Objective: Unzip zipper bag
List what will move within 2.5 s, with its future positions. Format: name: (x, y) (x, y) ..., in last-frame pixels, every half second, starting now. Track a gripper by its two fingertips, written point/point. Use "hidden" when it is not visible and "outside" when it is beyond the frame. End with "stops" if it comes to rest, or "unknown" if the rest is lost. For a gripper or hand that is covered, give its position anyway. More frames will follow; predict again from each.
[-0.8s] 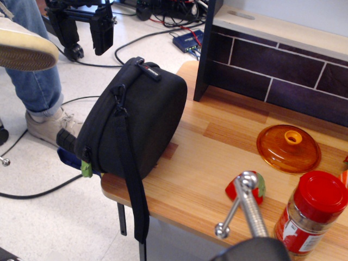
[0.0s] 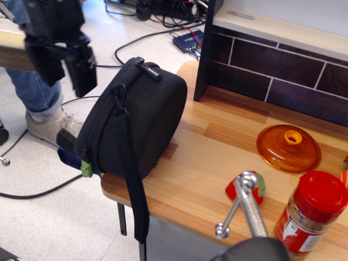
black robot gripper: (52, 84)/(82, 95) (42, 135)/(73, 152) (48, 170)/(83, 190) (64, 174)/(90, 189) (77, 174)/(88, 181) (89, 154)/(94, 157)

